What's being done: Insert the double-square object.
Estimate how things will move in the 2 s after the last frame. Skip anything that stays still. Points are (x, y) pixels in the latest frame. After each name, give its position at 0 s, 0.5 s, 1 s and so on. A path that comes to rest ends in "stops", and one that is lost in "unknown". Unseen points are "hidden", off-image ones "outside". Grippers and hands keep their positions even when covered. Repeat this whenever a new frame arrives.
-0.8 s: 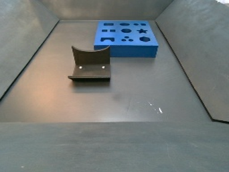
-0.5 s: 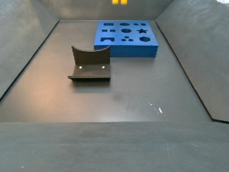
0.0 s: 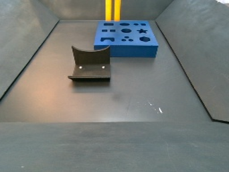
yellow double-square peg: (113, 5) (106, 9) (108, 11) (108, 15) (106, 22)

